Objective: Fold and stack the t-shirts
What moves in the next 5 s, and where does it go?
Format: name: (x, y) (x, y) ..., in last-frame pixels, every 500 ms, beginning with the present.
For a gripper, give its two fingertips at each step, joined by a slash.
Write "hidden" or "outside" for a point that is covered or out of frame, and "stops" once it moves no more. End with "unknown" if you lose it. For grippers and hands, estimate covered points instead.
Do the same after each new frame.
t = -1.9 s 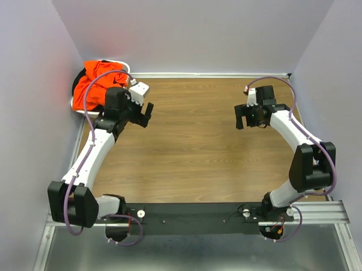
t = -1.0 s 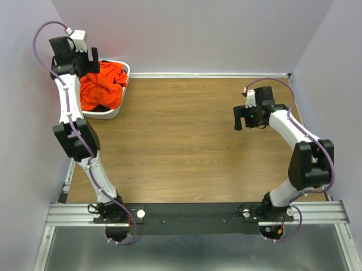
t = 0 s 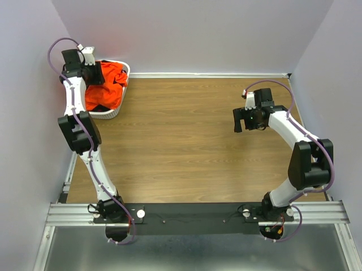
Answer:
orange t-shirt: (101, 86) (103, 86) (169, 64) (190, 113) (200, 146) (203, 155) (201, 145) (200, 137) stops
robot's left gripper: (95, 80)/(103, 80) (107, 78)/(107, 78) (160, 25)/(160, 25) (125, 55)/(140, 62) (143, 118)/(151, 126) (173, 159)/(174, 173) (173, 150)/(173, 150) (158, 127)/(160, 131) (159, 132)/(162, 138) stops
robot's right gripper: (235, 130)/(251, 127) (235, 130)/(251, 127) (235, 130)/(251, 127) (243, 125)/(259, 123) (245, 140)/(260, 134) (257, 173)/(267, 165) (260, 161)/(260, 161) (254, 146)/(265, 140) (273, 154)/(278, 149) (270, 156)/(273, 148) (269, 155)/(270, 149)

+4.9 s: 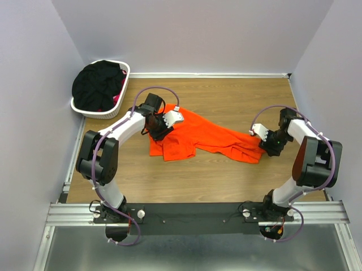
orange t-shirt: (200, 136) (200, 136) (200, 136) (200, 135) (200, 135) (199, 118) (199, 98) (200, 87) (203, 86) (206, 84) (220, 51)
robot's left gripper: (160, 134)/(163, 140) (160, 141)/(163, 148) (164, 150)/(166, 158) (166, 154)/(167, 161) (166, 156)/(166, 156) (147, 93)/(147, 93) (115, 58)/(115, 58) (87, 41)/(87, 41) (79, 32)/(79, 32) (90, 27)/(90, 27) (123, 0)/(123, 0)
robot's right gripper: (269, 155)/(271, 147) (269, 152)/(269, 152) (273, 143)/(273, 143) (272, 145)/(272, 145) (273, 145)/(273, 145) (293, 114)/(293, 114) (309, 77)/(309, 77) (326, 49)/(326, 49) (333, 42)/(333, 42) (329, 34)/(329, 34) (316, 25)/(316, 25)

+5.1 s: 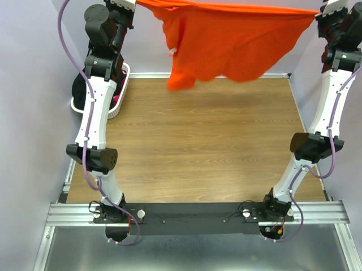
orange t-shirt: (224, 38) (199, 73) (203, 98) (203, 118) (203, 130) (202, 132) (201, 134) stops
robot's left gripper: outside (138, 63)/(138, 63) (135, 84)/(135, 84) (133, 140)/(133, 140) (139, 155)/(138, 161) (155, 154)/(154, 159) (163, 164)/(162, 168) (176, 153)/(176, 158) (153, 96)/(156, 99) (152, 107)/(154, 109) (141, 114)/(143, 115)
robot's right gripper: (324, 15)/(324, 15) (281, 78)/(281, 78) (273, 99)/(273, 99) (275, 142)/(275, 142) (279, 160)/(283, 144) (263, 151)/(268, 143) (268, 150)/(272, 144) (279, 139)/(285, 133) (260, 134)/(267, 131) (262, 134)/(268, 130) (264, 135)/(271, 131)

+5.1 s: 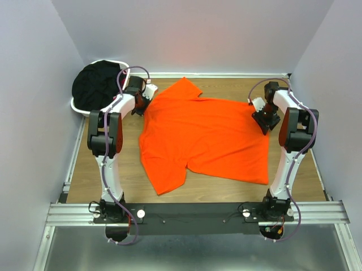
orange t-shirt: (200, 135) (201, 135) (204, 133) (204, 132) (204, 132) (204, 132) (204, 132) (209, 136) (209, 142) stops
robot's left gripper: (140, 112)/(142, 113) (153, 99)/(155, 100) (148, 110)/(151, 111) (147, 92)/(152, 95) (154, 84)/(159, 88) (148, 119)/(151, 124) (171, 159)/(171, 165) (177, 181)/(175, 186) (181, 186)/(178, 192) (172, 96)/(174, 102) (189, 191)/(185, 198)
robot's right gripper: (265, 135)/(271, 131) (266, 134)/(272, 129) (267, 125)/(276, 119) (260, 116)/(273, 109) (259, 110)/(271, 105) (269, 143)/(276, 138) (270, 160)/(275, 156) (278, 168)/(283, 163) (275, 160)/(283, 150) (264, 118)/(273, 112) (274, 171)/(278, 162)

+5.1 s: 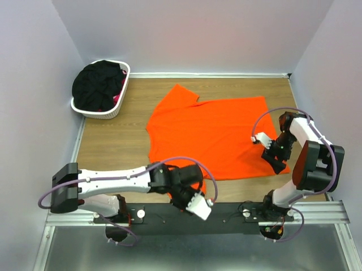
orange t-shirt: (209, 142) (209, 142) (209, 142) (209, 142) (210, 140) (210, 137) (211, 129) (212, 125) stops
robot's left gripper: (192, 201)/(187, 208) (191, 208)/(186, 216) (188, 206)/(186, 211) (185, 200)/(185, 200) (183, 196)/(183, 196) (186, 172)/(186, 172) (179, 138)/(179, 138) (175, 116)/(175, 116) (170, 114)/(170, 116) (156, 132)/(159, 138) (161, 140)/(166, 145)
robot's right gripper: (276, 173)/(280, 163) (279, 171)/(283, 160) (279, 169)/(282, 158) (275, 171)/(276, 159) (274, 171)/(274, 168) (277, 159)/(277, 159) (279, 150)/(279, 150) (278, 140)/(278, 140) (272, 131)/(273, 127) (272, 138)/(281, 129) (271, 140)/(281, 139)

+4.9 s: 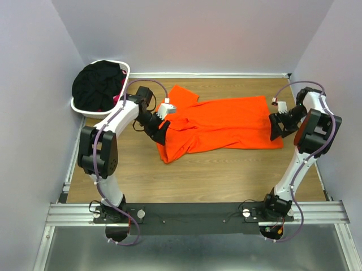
orange t-shirt: (210, 124) (210, 124) (210, 124) (210, 126) (210, 131) (210, 132) (211, 132) (211, 125) stops
robot's left gripper: (160, 138)/(165, 144) (163, 145)/(168, 150) (168, 147)/(170, 150) (162, 155)/(162, 155) (152, 157)/(152, 157) (149, 133)/(151, 137) (155, 122)/(157, 124) (153, 106)/(155, 108) (149, 109)/(153, 113) (154, 132)/(158, 135) (144, 118)/(146, 119)
robot's right gripper: (271, 140)/(281, 138) (272, 141)/(282, 141) (275, 143)/(278, 143) (276, 144)/(276, 144) (279, 149)/(279, 149) (281, 134)/(288, 132) (261, 127)/(264, 126) (257, 113)/(264, 110) (266, 109)/(276, 105) (267, 122)/(274, 120) (268, 124)/(276, 122)

